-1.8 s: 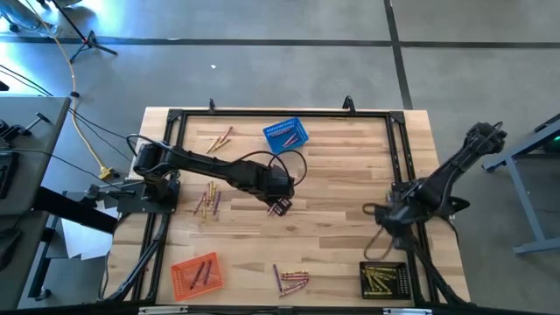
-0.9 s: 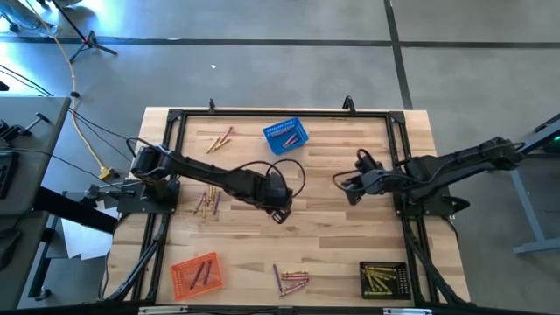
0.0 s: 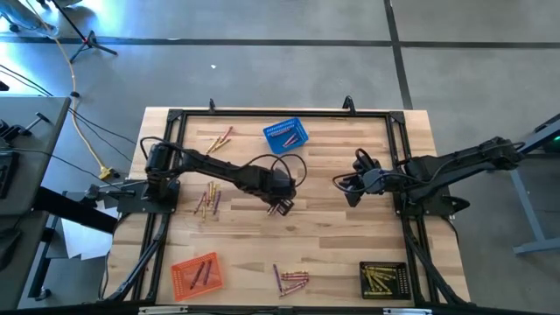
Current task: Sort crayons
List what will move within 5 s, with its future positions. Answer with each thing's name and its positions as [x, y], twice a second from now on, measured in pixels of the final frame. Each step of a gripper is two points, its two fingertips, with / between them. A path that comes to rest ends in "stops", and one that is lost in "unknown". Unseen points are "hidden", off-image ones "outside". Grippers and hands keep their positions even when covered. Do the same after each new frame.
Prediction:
purple crayon: [273, 207] [273, 207] [272, 206] [268, 203] [268, 201] [243, 235] [206, 271] [196, 279] stops
robot's left gripper: [274, 196]/[277, 199] [274, 194]/[278, 197] [272, 194]/[276, 197] [268, 195]/[270, 196] [271, 194]/[271, 195] [255, 223]/[255, 223] [205, 262]/[205, 262] [198, 263]/[201, 263] [210, 247]/[216, 248] [237, 201]/[241, 204] [246, 180]/[248, 184]
robot's right gripper: [341, 182]/[343, 180] [341, 183]/[343, 180] [341, 183]/[343, 180] [341, 183]/[344, 180] [341, 183]/[344, 180] [342, 183]/[345, 180] [344, 183]/[347, 180] [344, 183]/[347, 179] [343, 182]/[346, 179] [332, 186]/[335, 184] [316, 190]/[319, 190]

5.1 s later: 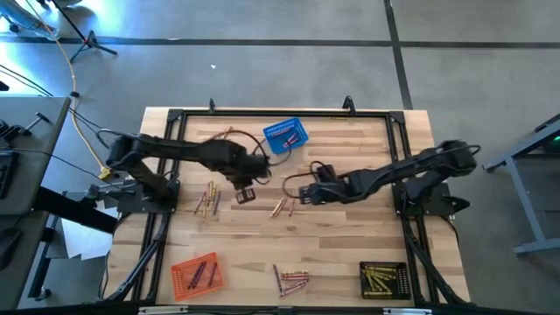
pink crayon: [292, 205] [292, 205] [292, 205] [292, 205] hidden [279, 130] hidden [283, 138] stops
robot's left gripper: [244, 176]/[246, 180] [229, 156]/[231, 161] [226, 151]/[228, 156] [227, 145]/[229, 150] [232, 132]/[234, 137] [235, 115]/[238, 119] [232, 111]/[236, 114] [218, 132]/[222, 135] [209, 156]/[211, 160] [213, 151]/[216, 154] [216, 150]/[219, 153]
robot's right gripper: [307, 191]/[311, 190] [290, 203]/[295, 202] [292, 205]/[296, 205] [297, 205]/[298, 205] [294, 168]/[295, 168] [279, 129]/[280, 129] [281, 135]/[282, 134] [297, 145]/[301, 142] [304, 181]/[308, 178] [304, 205]/[309, 202] [304, 204]/[308, 200]

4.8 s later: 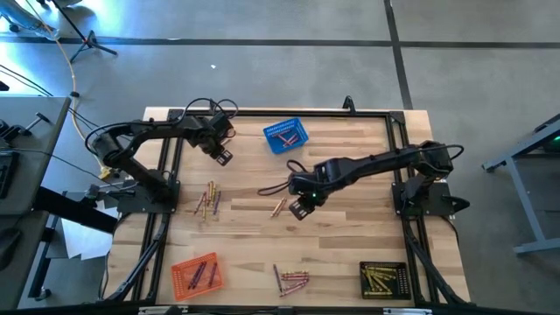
yellow crayon: [220, 145] [220, 145] [220, 145] hidden hidden [245, 145] [248, 143] [253, 144] [255, 148] [256, 150] [261, 150]
robot's left gripper: [215, 151]/[218, 154] [218, 148]/[222, 150] [218, 144]/[222, 147] [218, 151]/[220, 153] [223, 160]/[223, 160] [242, 154]/[243, 154] [248, 146]/[248, 146] [253, 147]/[253, 147] [256, 152]/[256, 152] [257, 153]/[257, 153] [262, 152]/[262, 152]
robot's right gripper: [305, 208]/[309, 204] [304, 198]/[308, 195] [303, 196]/[308, 193] [303, 195]/[307, 192] [304, 196]/[308, 193] [288, 172]/[293, 169] [257, 142]/[262, 138] [255, 140]/[262, 136] [255, 138]/[261, 136] [257, 135]/[261, 134] [258, 133]/[259, 133]

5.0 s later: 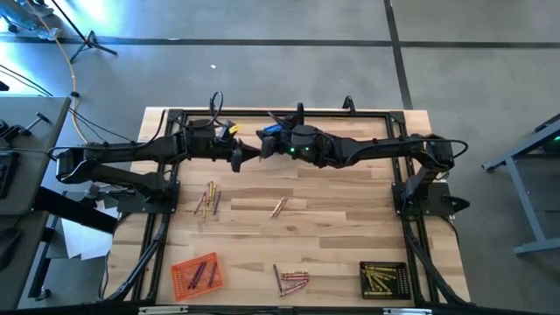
yellow crayon: [261, 150] [262, 149] [282, 156] hidden hidden hidden hidden [372, 280] stops
robot's left gripper: [262, 152]/[262, 152] [261, 143]/[261, 144] [258, 135]/[259, 137] [253, 141]/[255, 143] [253, 142]/[254, 144] [253, 143]/[254, 145] [253, 143]/[254, 145] [241, 156]/[243, 159] [209, 149]/[213, 151] [205, 156]/[209, 158] [208, 148]/[212, 150]
robot's right gripper: [258, 133]/[259, 133] [260, 128]/[261, 128] [272, 139]/[272, 139] [332, 204]/[333, 203] [373, 273]/[373, 272] [371, 277]/[371, 277] [370, 281]/[373, 277] [340, 293]/[342, 290] [313, 253]/[314, 250] [309, 213]/[311, 210] [307, 196]/[309, 194]

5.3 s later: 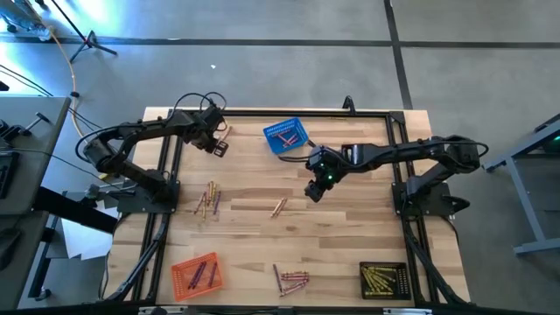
yellow crayon: [213, 145] [213, 145] [213, 145] [214, 143] [222, 137] [243, 142] [253, 140] [263, 139] [263, 142] [264, 144] [269, 146]
robot's left gripper: [208, 146]/[212, 148] [208, 151]/[212, 153] [210, 152]/[211, 153] [210, 151]/[211, 151] [223, 153]/[223, 153] [238, 153]/[238, 153] [250, 152]/[250, 152] [261, 152]/[261, 152] stops
robot's right gripper: [307, 194]/[309, 192] [302, 190]/[304, 188] [300, 187]/[301, 184] [299, 183]/[302, 181] [299, 171]/[302, 170] [282, 153]/[285, 152] [275, 151]/[280, 149] [264, 147]/[269, 145] [260, 143]/[266, 140] [262, 141]/[265, 140] [268, 141]/[268, 141]

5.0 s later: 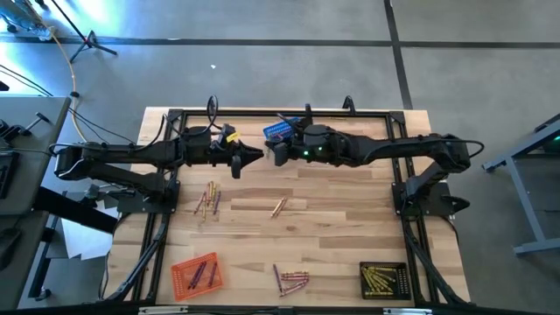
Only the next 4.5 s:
yellow crayon: [269, 146] hidden hidden [375, 278] stops
robot's left gripper: [263, 153]/[264, 155] [259, 159]/[261, 163] [257, 162]/[259, 165] [257, 161]/[259, 165] [251, 160]/[254, 163] [225, 146]/[229, 149] [224, 139]/[229, 141] [221, 140]/[225, 142] stops
robot's right gripper: [268, 141]/[268, 141] [335, 218]/[335, 218] [380, 271]/[380, 271] [381, 282]/[382, 279] [353, 266]/[354, 263] [321, 224]/[323, 222] [320, 209]/[322, 207] [321, 186]/[322, 184] [322, 174]/[323, 172] [322, 170]/[323, 168]

